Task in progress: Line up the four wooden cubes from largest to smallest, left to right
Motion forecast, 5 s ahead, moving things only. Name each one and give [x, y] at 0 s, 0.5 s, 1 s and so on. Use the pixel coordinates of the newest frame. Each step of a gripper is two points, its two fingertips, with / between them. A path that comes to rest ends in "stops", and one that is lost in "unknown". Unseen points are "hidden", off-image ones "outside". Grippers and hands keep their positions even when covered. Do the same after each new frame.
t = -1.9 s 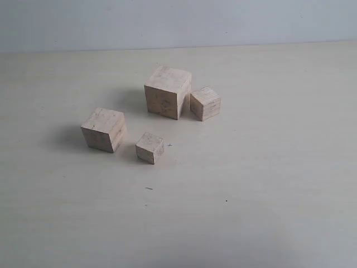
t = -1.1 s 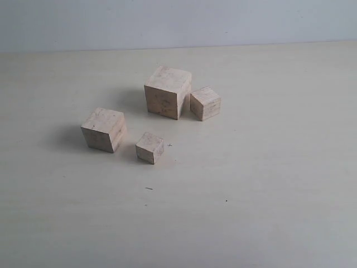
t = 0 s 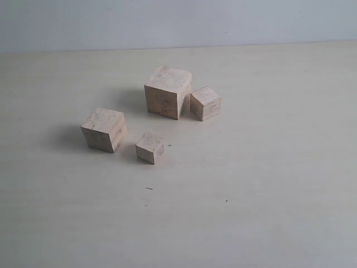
largest wooden cube: [168, 92] [168, 92] [168, 92] [168, 92] [168, 92] [166, 95] [151, 95] [120, 100] [120, 106] [119, 110] [119, 111]
second-largest wooden cube: [104, 130] [104, 130] [104, 130] [104, 130] [104, 130] [104, 130] [104, 130] [94, 140] [91, 147] [89, 151] [89, 151]
robot's right gripper: outside [257, 6]/[257, 5] [225, 6]/[226, 6] [162, 60]/[178, 35] [153, 83]/[169, 53] [158, 100]/[172, 75] [155, 108]/[163, 83] [116, 120]/[115, 86] [116, 132]/[114, 99] [115, 123]/[116, 91] [113, 124]/[115, 90]

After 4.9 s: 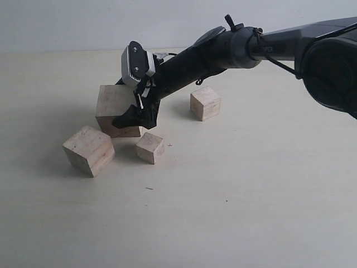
second-largest wooden cube: [89, 151] [89, 151] [89, 151] [89, 151] [89, 151] [89, 151] [89, 151] [89, 151] [90, 134] [92, 91] [94, 48]
robot's right gripper: [114, 124]/[115, 92] [109, 124]/[113, 86] [106, 107]/[117, 72] [101, 115]/[110, 78] [99, 117]/[111, 79] [85, 100]/[98, 61] [49, 70]/[63, 61] [69, 151]/[106, 119] [71, 166]/[105, 133] [82, 172]/[106, 147] [57, 113]/[84, 82]

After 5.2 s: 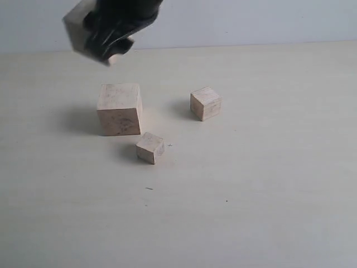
second-largest wooden cube: [95, 31] [173, 25] [168, 90] [162, 104] [158, 108] [157, 109] [157, 109] [157, 109] [157, 109] [156, 110] [153, 112]
robot's right gripper: [93, 59]/[117, 30] [176, 34]/[189, 11] [167, 105]/[170, 83] [167, 118]/[169, 97] [162, 116]/[165, 95] [160, 103]/[162, 81] [175, 86]/[185, 67] [181, 106]/[190, 88] [180, 101]/[191, 83] [175, 95]/[187, 78] [169, 102]/[180, 86]

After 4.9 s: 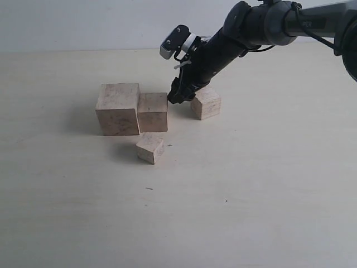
second-smallest wooden cube: [206, 103] [206, 103] [206, 103] [206, 103] [206, 103] [206, 103] [206, 103] [204, 103] [201, 112] [194, 118] [190, 109]
robot's right gripper: [170, 101]/[181, 85] [169, 100]/[180, 83] [186, 32]/[201, 22] [224, 2]/[225, 2] [230, 36]/[230, 36] [202, 71]/[232, 63] [194, 90]/[225, 83] [188, 104]/[217, 93] [195, 102]/[212, 89] [200, 131]/[198, 108] [190, 125]/[190, 102]

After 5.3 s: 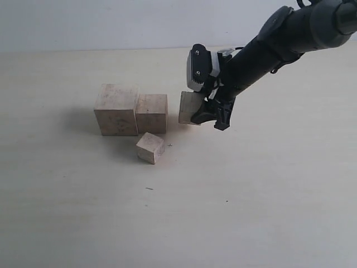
second-smallest wooden cube: [191, 108] [182, 117] [181, 117] stops
robot's right gripper: [193, 122]/[193, 100] [185, 131]/[185, 110] [183, 131]/[183, 110] [179, 119]/[184, 91] [206, 103]/[213, 94] [204, 116]/[211, 109] [196, 117]/[204, 112] [192, 113]/[201, 108] [197, 105]/[205, 99] [183, 80]/[183, 80] [138, 132]/[147, 118]

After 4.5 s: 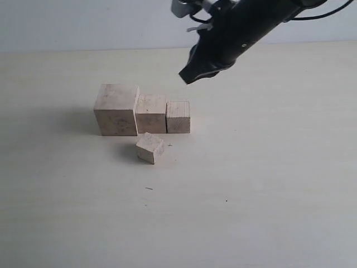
smallest wooden cube: [150, 147] [150, 147] [150, 147] [150, 147] [150, 147] [151, 147] [160, 100] [176, 96] [192, 107] [205, 116] [203, 116]
robot's right gripper: [183, 80]/[183, 80] [138, 132]/[147, 118] [142, 152]/[157, 128] [143, 158]/[159, 132] [141, 152]/[158, 127] [146, 158]/[159, 139] [150, 121]/[161, 102] [224, 59]/[233, 41] [208, 116]/[213, 101] [205, 123]/[210, 110] [202, 122]/[211, 100]

